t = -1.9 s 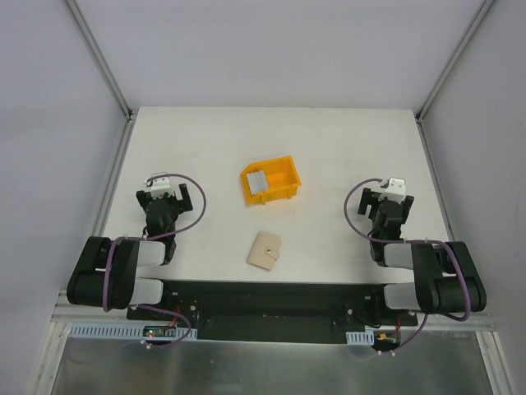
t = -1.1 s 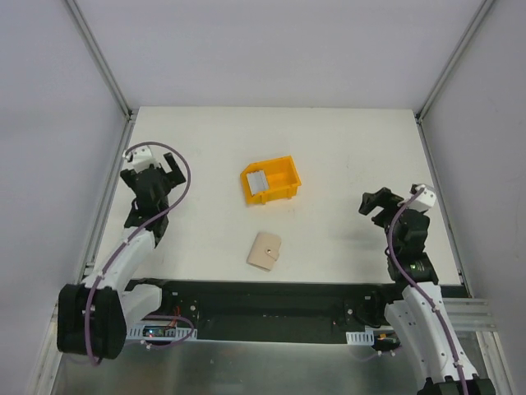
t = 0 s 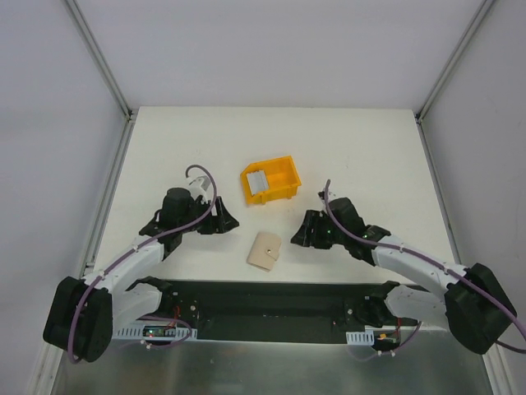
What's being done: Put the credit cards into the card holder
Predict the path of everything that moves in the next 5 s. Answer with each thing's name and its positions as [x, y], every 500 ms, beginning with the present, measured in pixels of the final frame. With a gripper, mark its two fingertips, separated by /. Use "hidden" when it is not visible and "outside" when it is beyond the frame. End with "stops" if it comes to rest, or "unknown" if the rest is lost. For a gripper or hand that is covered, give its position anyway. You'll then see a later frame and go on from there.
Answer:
beige card holder: [265, 250] [260, 250] [257, 248] [256, 248] [256, 249] [255, 249] [254, 250] [253, 251] [253, 252] stops
robot's left gripper: [223, 222]/[237, 221] [235, 239]/[244, 239] [245, 245]/[249, 245] [247, 246]/[247, 246] stops
robot's right gripper: [292, 240]/[303, 241] [269, 257]/[276, 258] [264, 253]/[269, 255] [263, 253]/[268, 254] [262, 253]/[268, 254] [262, 253]/[269, 254] [262, 245]/[269, 243] [258, 254]/[263, 252] [254, 258]/[256, 257] [254, 258]/[254, 258] [256, 263]/[256, 263]

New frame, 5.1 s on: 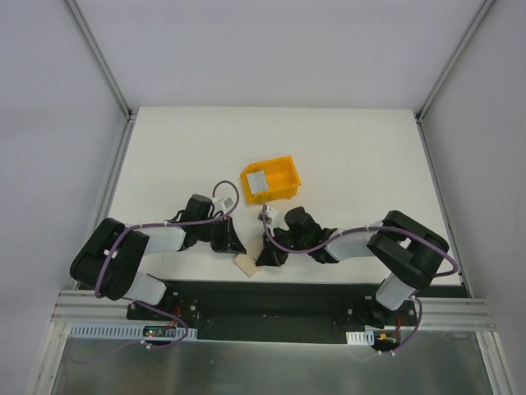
beige card holder: [251, 257] [248, 255] [245, 247] [244, 244] stops
robot's left gripper: [245, 248]/[245, 248] [244, 245]/[244, 244] [236, 237]/[237, 237] [237, 233]/[237, 233] [236, 234]/[236, 234] [235, 235]/[235, 235] [234, 236]/[234, 236] [233, 236]/[233, 235] [232, 235]/[233, 235] [224, 235]/[242, 235] [234, 234]/[254, 239]
robot's right gripper: [256, 264]/[256, 264] [256, 270]/[256, 270] [265, 270]/[271, 266] [246, 241]/[258, 243] [250, 248]/[263, 251] [252, 249]/[260, 250] [256, 253]/[261, 254] [258, 256]/[263, 257] [255, 256]/[256, 256] [258, 250]/[258, 250] [257, 246]/[257, 246]

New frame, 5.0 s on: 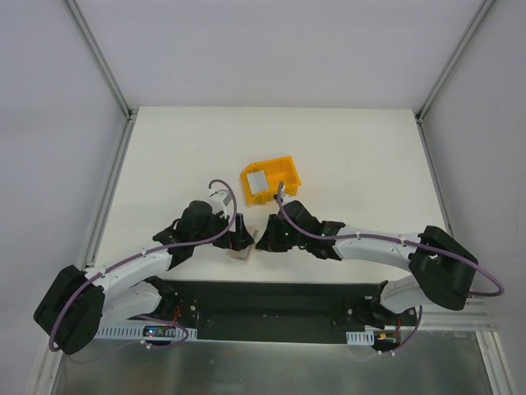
beige card holder: [242, 244] [244, 241] [245, 238] [247, 235] [249, 235] [253, 237] [256, 239] [258, 242] stops
robot's left gripper: [234, 234]/[254, 239] [241, 235]/[252, 239] [240, 232]/[247, 234] [241, 233]/[244, 234] [238, 232]/[238, 232] [229, 237]/[230, 237] [236, 240]/[236, 240] stops
robot's right gripper: [257, 246]/[257, 246] [256, 243]/[256, 243] [257, 241]/[257, 241] [257, 240]/[257, 240] [247, 228]/[247, 228] [269, 233]/[269, 233] [293, 241]/[293, 241] [294, 235]/[300, 235] [266, 224]/[280, 222] [246, 241]/[263, 237] [244, 244]/[261, 239]

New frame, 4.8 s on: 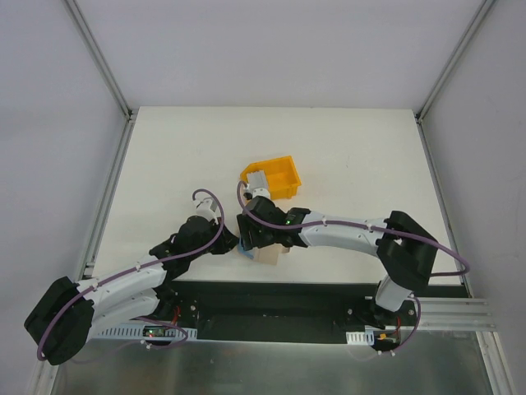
robot's right gripper: [243, 243]/[260, 238] [252, 244]/[266, 240] [267, 247]/[281, 243] [276, 244]/[285, 241] [269, 232]/[275, 230] [258, 248]/[259, 248] stops

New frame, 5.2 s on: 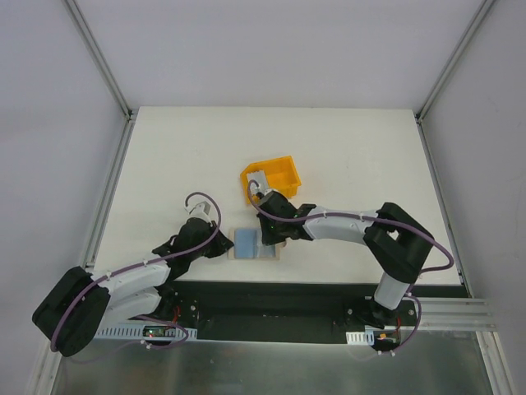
beige card holder: [255, 244] [257, 241] [258, 236] [258, 235] [256, 234] [257, 234] [259, 235] stops
grey credit card with black stripe: [261, 181] [261, 181] [261, 181] [261, 181] [261, 181] [260, 181] [259, 181] [258, 181] [261, 180] [267, 176] [275, 173]
robot's left gripper: [232, 243]/[233, 243] [235, 240]/[236, 240] [235, 235]/[235, 235] [235, 235]/[236, 235] [234, 232]/[234, 232] [235, 233]/[236, 233] [237, 236]/[237, 235] [238, 236]/[239, 236] stops
robot's right gripper: [264, 240]/[265, 240] [276, 236]/[277, 236] [265, 199]/[277, 198] [256, 171]/[272, 172] [256, 179]/[272, 181] [255, 181]/[268, 183] [258, 182]/[265, 183] [260, 181]/[264, 182] [263, 180]/[265, 180] [270, 177]/[270, 177] [281, 160]/[281, 160]

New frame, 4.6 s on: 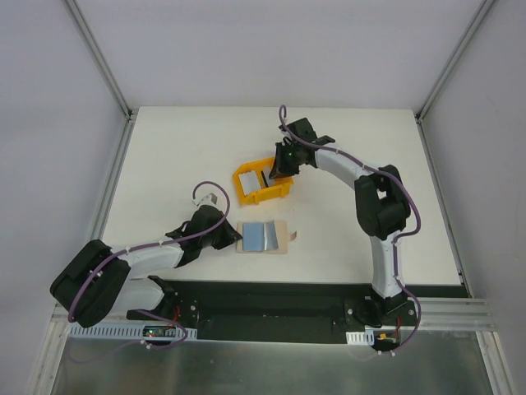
grey credit card with black stripe: [269, 175] [278, 173] [277, 198] [273, 231] [274, 235] [271, 235] [268, 236] [265, 237] [262, 238] [259, 238] [257, 238]
robot's right gripper: [271, 176]/[271, 176] [283, 162]/[283, 162] [269, 221]/[269, 221] [275, 231]/[275, 231] [275, 234]/[275, 234] [271, 235]/[271, 235] [271, 236]/[271, 236] [262, 236]/[262, 236] [263, 233]/[269, 234] [258, 235]/[265, 236] [261, 237]/[266, 237]

